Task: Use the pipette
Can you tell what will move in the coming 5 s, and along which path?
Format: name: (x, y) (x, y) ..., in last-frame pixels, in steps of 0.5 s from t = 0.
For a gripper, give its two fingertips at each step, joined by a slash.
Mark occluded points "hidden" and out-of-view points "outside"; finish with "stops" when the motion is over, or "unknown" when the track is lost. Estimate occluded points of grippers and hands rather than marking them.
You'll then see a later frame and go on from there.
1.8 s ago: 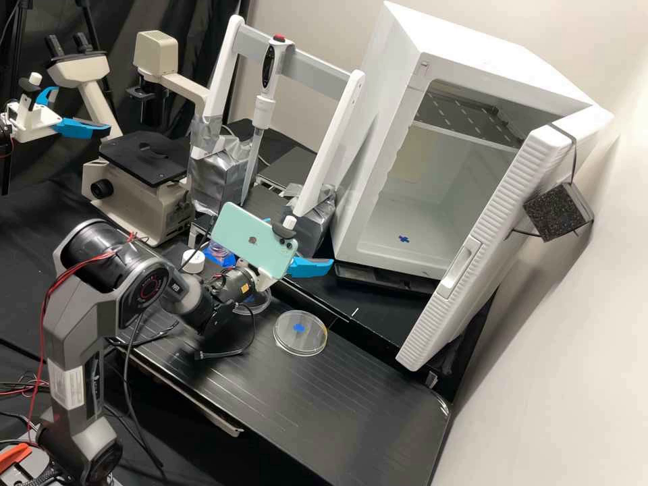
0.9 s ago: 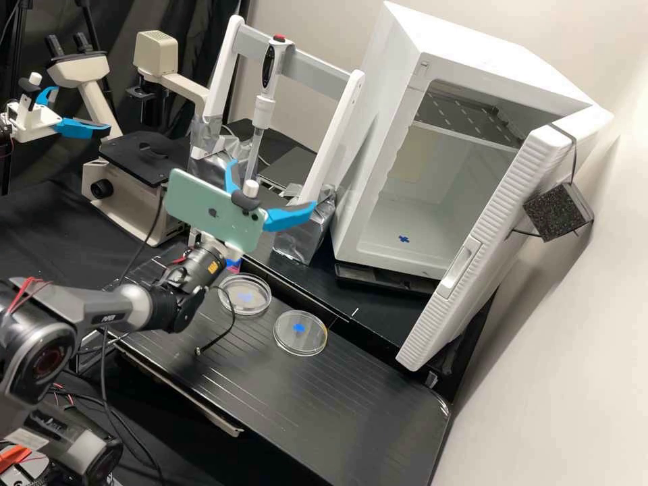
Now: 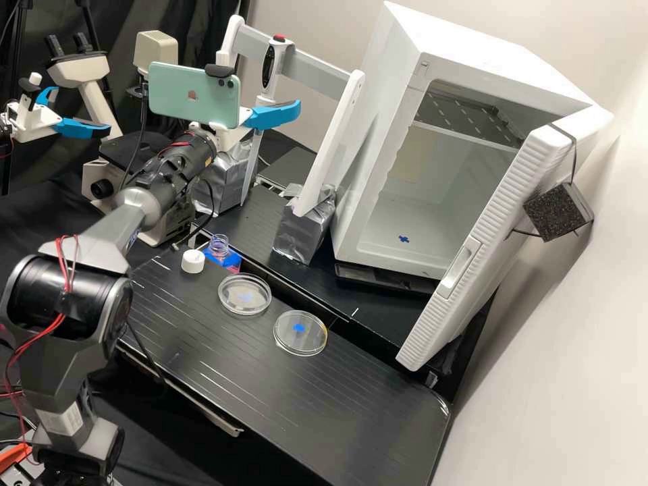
white pipette with red button: (262, 114) (262, 114) (262, 114) (262, 114) (262, 114) (261, 114) (260, 114) (259, 113) (271, 112) (278, 116) (268, 136)
robot's right gripper: (293, 105)/(227, 88) (298, 101)/(235, 88) (278, 99)/(264, 96) (279, 102)/(264, 98) (276, 104)/(262, 101) (276, 106)/(262, 102) (273, 106)/(259, 103) (273, 108)/(259, 105) (282, 101)/(267, 97) (294, 106)/(279, 100) (285, 135)/(270, 128)

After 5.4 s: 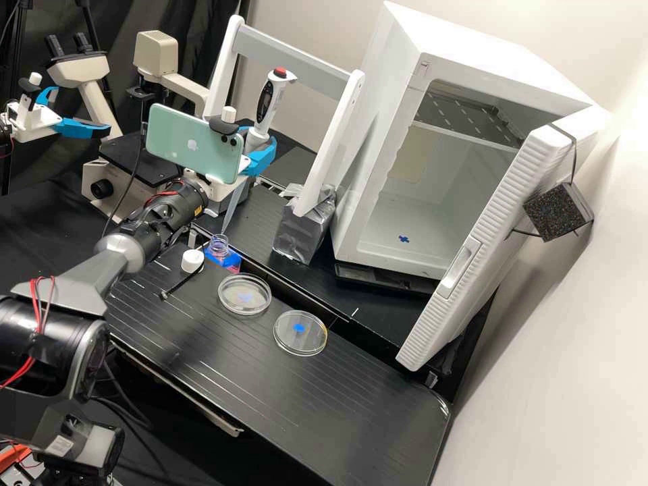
white pipette with red button: (253, 146) (249, 155) (245, 165) (237, 180) (234, 190) (234, 193) (244, 171) (259, 176) (275, 198) (271, 205) (267, 197)
robot's right gripper: (270, 142)/(255, 135) (265, 148)/(251, 141) (262, 161)/(247, 155) (251, 171)/(237, 165) (243, 199)/(230, 193) (247, 190)/(234, 183) (257, 162)/(243, 154) (278, 164)/(262, 154) (294, 192)/(277, 182) (295, 200)/(278, 191) (287, 189)/(270, 181)

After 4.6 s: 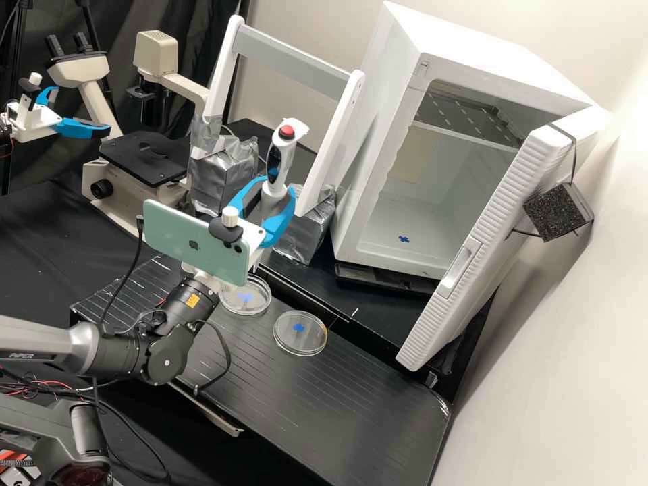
white pipette with red button: (269, 206) (266, 194) (261, 198) (264, 200) (272, 188) (271, 109) (256, 107) (245, 102) (259, 86) (265, 101) (264, 114)
robot's right gripper: (288, 197)/(271, 189) (287, 189)/(269, 181) (282, 191)/(264, 184) (284, 194)/(267, 188) (290, 184)/(273, 177) (290, 105)/(271, 98) (280, 80)/(263, 76) (260, 98)/(243, 95) (278, 74)/(261, 70) (282, 99)/(267, 95) (306, 118)/(240, 100)

